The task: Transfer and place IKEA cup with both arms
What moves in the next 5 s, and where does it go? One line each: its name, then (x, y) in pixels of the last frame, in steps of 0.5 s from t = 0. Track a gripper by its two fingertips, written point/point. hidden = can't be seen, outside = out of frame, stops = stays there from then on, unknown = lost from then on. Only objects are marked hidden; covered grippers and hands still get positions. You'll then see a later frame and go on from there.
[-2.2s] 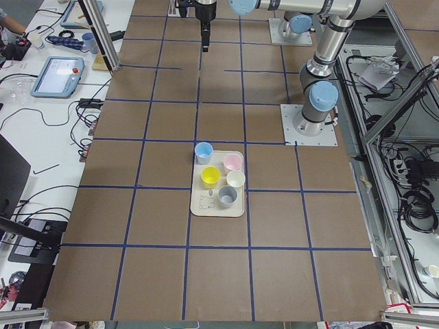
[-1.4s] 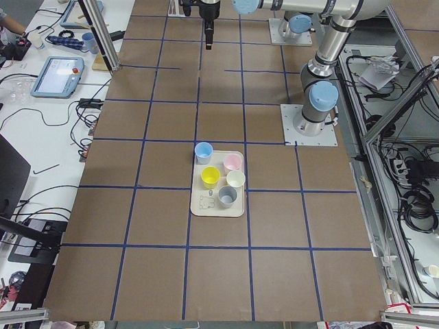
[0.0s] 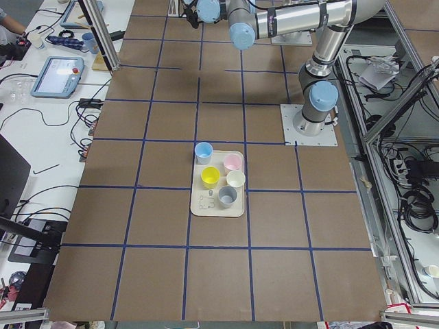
robot's left gripper: (214, 13)/outside (212, 10)/outside (212, 2)/outside outside outside outside outside (205, 0)/outside (209, 1)/outside (210, 0)/outside (213, 1)/outside

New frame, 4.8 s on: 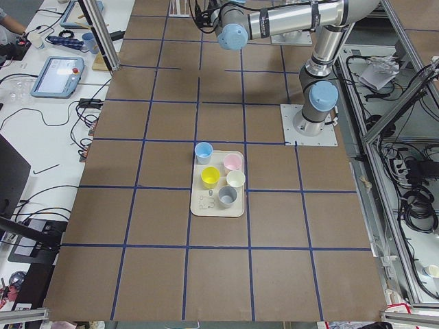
robot's left gripper: (210, 0)/outside (217, 0)/outside outside outside outside outside outside outside outside outside outside
robot's right gripper: outside outside outside outside outside outside outside outside outside stops

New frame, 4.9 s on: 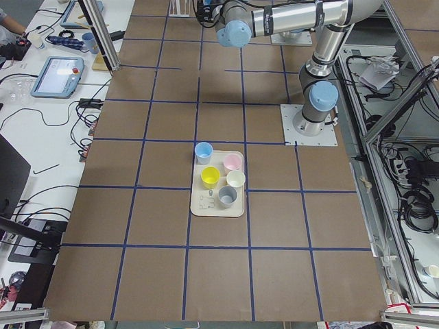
light blue cup: (207, 1) hidden hidden hidden hidden hidden hidden hidden hidden (198, 162) (198, 186)
robot's left gripper: outside outside outside outside outside outside (217, 28)/(217, 27) (216, 73)/(216, 73) (207, 112)/(207, 111) (202, 154)/(202, 154) (201, 187)/(201, 186)
robot's right gripper: outside/(217, 0) outside outside outside outside outside outside outside outside outside outside

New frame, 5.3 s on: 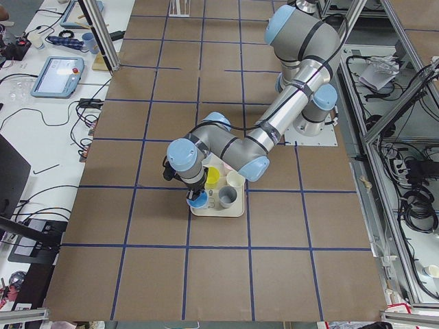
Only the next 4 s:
light blue cup: (198, 201) (201, 199) (204, 197) (208, 195) stops
robot's left gripper: (202, 191)/(202, 190) (206, 189)/(206, 188) (208, 190)/(208, 188) (202, 193)/(209, 177) (185, 143)/(193, 127) (183, 74)/(189, 60) (207, 51)/(210, 39) (208, 51)/(208, 37) (206, 49)/(205, 35)

